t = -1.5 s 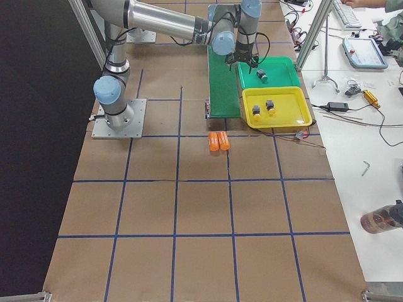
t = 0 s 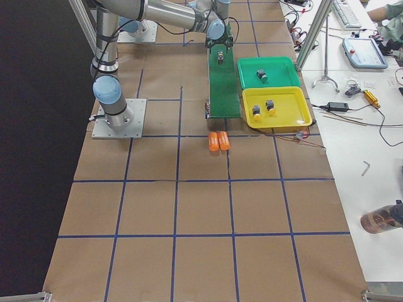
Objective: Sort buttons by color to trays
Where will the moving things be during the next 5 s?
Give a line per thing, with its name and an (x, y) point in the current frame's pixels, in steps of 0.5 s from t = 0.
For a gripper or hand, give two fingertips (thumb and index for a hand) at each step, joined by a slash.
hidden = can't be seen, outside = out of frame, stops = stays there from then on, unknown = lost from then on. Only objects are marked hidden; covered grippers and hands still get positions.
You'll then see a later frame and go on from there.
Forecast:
green push button with black body: (220, 57) (221, 63) (224, 67) (232, 65) (241, 64) (247, 65) (250, 69) (253, 74) stops
robot's right gripper: (210, 54)/(225, 53) (207, 63)/(222, 63) (212, 70)/(225, 70) (220, 74)/(225, 74) (232, 66)/(238, 65) (254, 67)/(259, 66) (252, 70)/(260, 69) (248, 56)/(264, 55) (239, 45)/(252, 53) (219, 35)/(223, 47) (210, 33)/(211, 45)

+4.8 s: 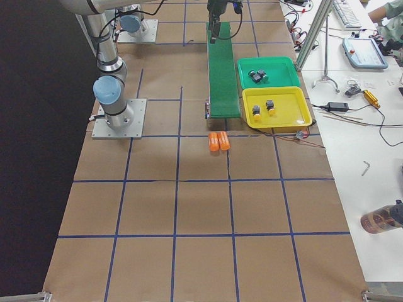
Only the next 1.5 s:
human hand: (366, 18)/(361, 16) (366, 18)/(361, 16) (370, 20)/(367, 19) (385, 27)/(388, 27)
robot's right gripper: (211, 32)/(213, 44) (218, 40)/(217, 53) (225, 42)/(224, 54) (223, 40)/(223, 52)

